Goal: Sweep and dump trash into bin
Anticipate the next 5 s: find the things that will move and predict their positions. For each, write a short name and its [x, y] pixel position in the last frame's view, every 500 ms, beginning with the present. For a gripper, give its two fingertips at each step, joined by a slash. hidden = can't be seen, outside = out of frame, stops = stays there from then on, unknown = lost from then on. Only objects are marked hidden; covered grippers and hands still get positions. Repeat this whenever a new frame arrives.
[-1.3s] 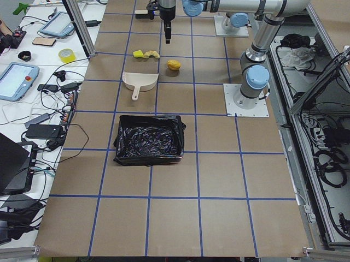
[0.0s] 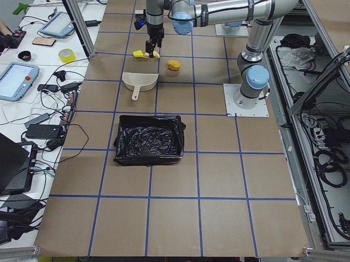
hand brush with black bristles: [149, 13] [149, 13] [149, 13] [149, 13] [149, 13] [149, 13] [150, 12] [150, 12] [148, 10] [147, 19] [148, 29]
robot's left gripper: [152, 58]/[159, 48] [140, 74]/[152, 67] [136, 86]/[149, 82] [132, 88]/[146, 86] [131, 89]/[146, 88] [133, 92]/[147, 90] [134, 92]/[147, 91] [134, 92]/[146, 91] [139, 94]/[143, 94] [140, 93]/[142, 93] [142, 93]/[143, 93]
robot's right gripper: outside outside [161, 0]/outside [162, 8]/[161, 2] [165, 13]/[164, 7] [164, 13]/[164, 8] [164, 12]/[164, 10] [165, 10]/[165, 8] [163, 9]/[163, 7] [161, 17]/[161, 15] [164, 29]/[165, 27]

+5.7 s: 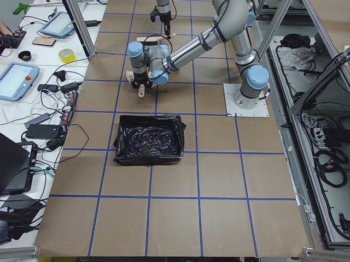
beige dustpan: [143, 80] [143, 80] [144, 80] [144, 80] [147, 80] [154, 82] [162, 83] [165, 83] [168, 83] stops
hand brush with black bristles: [153, 40] [153, 45] [153, 50] [153, 52] hidden hidden [157, 46] hidden hidden hidden hidden
yellow sponge piece: hidden hidden hidden [134, 68] [137, 76] [145, 78] [153, 80] [156, 80] [159, 80] stops
pale curved bread piece: hidden hidden hidden hidden hidden hidden [170, 80] [173, 80] [176, 80] stops
robot's left gripper: [143, 91]/[145, 91] [143, 90]/[145, 90] [144, 91]/[145, 91] [144, 91]/[145, 91] [143, 90]/[145, 90] [147, 92]/[148, 92] [160, 94]/[162, 94] [168, 94]/[170, 94] stops
robot's right gripper: [170, 41]/[170, 39] [169, 47]/[169, 45] [168, 57]/[168, 55] [167, 69]/[168, 67] [170, 70]/[171, 68] [168, 60]/[169, 57] [173, 50]/[174, 47] [188, 48]/[189, 46] [195, 55]/[196, 52] [197, 61]/[198, 59] [195, 67]/[196, 65]

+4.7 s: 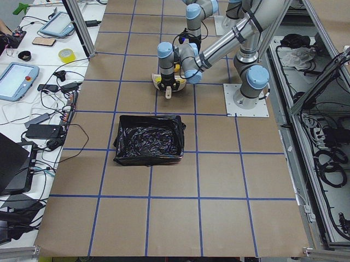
beige dustpan: [169, 83] [168, 83] [167, 83] [161, 82] [154, 83] [155, 103] [156, 123] [160, 140] [166, 150] [157, 136] [147, 121]
hand brush with black bristles: hidden hidden hidden hidden [164, 35] [158, 24] [151, 13] [149, 8] stops
yellow sponge piece: [160, 80] [159, 80] [157, 80] [151, 80] [144, 82] [146, 106] [149, 130] [153, 145] [156, 150] [159, 150] [163, 152]
pale curved bread piece: [177, 80] [176, 80] [175, 81] [170, 79] [164, 77] hidden hidden hidden [174, 142] [171, 139] [168, 136]
orange-yellow oval bun: [174, 68] [168, 71] [161, 75] [153, 74] [146, 74] [146, 97] [146, 120] [150, 135] [155, 142] stops
robot's left gripper: [169, 94]/[171, 94] [169, 94]/[170, 94] [167, 95]/[168, 94] [164, 96]/[165, 96] [155, 94]/[156, 94] [152, 104]/[154, 103] [169, 135]/[170, 134] [180, 152]/[181, 151] [181, 156]/[182, 154] [173, 150]/[175, 149] [160, 142]/[162, 142]
robot's right gripper: [196, 65]/[197, 62] [194, 71]/[195, 69] [193, 72]/[194, 70] [191, 59]/[192, 57] [179, 36]/[180, 33] [168, 20]/[169, 18] [165, 11]/[165, 9] [164, 8]/[164, 6] [163, 9]/[163, 7] stops

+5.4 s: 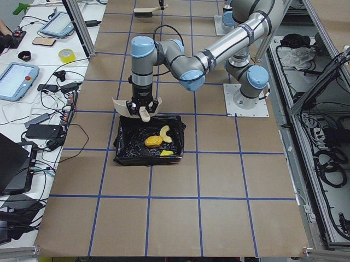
beige dustpan: [138, 108] [136, 93] [134, 78] [134, 77] [134, 80] [135, 81] stops
robot's left gripper: [143, 122]/[145, 121] [135, 95]/[136, 95] [134, 88]/[136, 88] [133, 92]/[134, 92] [132, 92]/[133, 92] [132, 92]/[134, 93] [130, 92]/[136, 93] [131, 86]/[138, 85] [135, 72]/[143, 69] [145, 58]/[153, 51] [154, 52]/[158, 43]
robot's right gripper: [163, 11]/[163, 9] [163, 11]/[163, 9] [163, 12]/[163, 8] [162, 9]/[163, 4] outside outside outside outside outside stops

